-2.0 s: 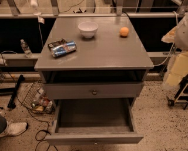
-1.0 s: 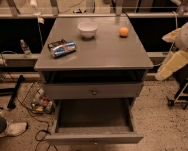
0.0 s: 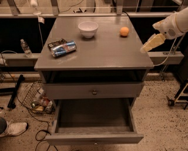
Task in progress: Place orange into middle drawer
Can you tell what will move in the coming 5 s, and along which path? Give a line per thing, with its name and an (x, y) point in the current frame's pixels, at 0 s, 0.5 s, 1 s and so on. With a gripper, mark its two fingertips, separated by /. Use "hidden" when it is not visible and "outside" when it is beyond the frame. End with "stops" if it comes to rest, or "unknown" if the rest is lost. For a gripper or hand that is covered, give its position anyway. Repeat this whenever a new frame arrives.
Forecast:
orange: (124, 32) (124, 32) (124, 32) (124, 32) (124, 32) (124, 32) (124, 32) (124, 31) (125, 31) (125, 30) (126, 28)
robot gripper: (142, 51)/(153, 26) (137, 50)/(151, 27) (132, 44)/(152, 27) (128, 39)/(147, 26) (123, 37)/(142, 25) (120, 37)/(138, 25) (117, 36)/(135, 25) (117, 35)/(131, 26) (120, 32)/(124, 28) (119, 31)/(122, 28) (121, 30)/(124, 26)

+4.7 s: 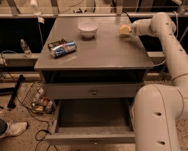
orange: (125, 29) (127, 28) (129, 29) (128, 35) (126, 39) (127, 41) (125, 52) (122, 68) (122, 86) (121, 88) (120, 96)
robot gripper: (119, 31)/(123, 27) (122, 30)/(124, 26) (124, 33)/(126, 27) (122, 39)/(125, 33) (120, 42)/(123, 36) (121, 46)/(124, 39) (120, 59)/(122, 48) (118, 76)/(119, 63) (120, 94)/(118, 79) (120, 97)/(117, 82) (121, 104)/(115, 90)

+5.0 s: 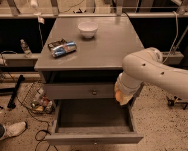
orange: (120, 96) (119, 103) (118, 108) (117, 111) (114, 114) (110, 116) (105, 119) (104, 120) (103, 120) (102, 120) (103, 118)
robot gripper: (121, 104)/(115, 90) (121, 111)/(114, 98) (121, 115)/(113, 102) (120, 118)/(111, 106) (117, 120)/(108, 109) (113, 122)/(104, 112) (109, 124)/(100, 115) (107, 125)/(98, 117) (106, 126)/(98, 117) (105, 125)/(97, 116) (108, 127)/(94, 113)

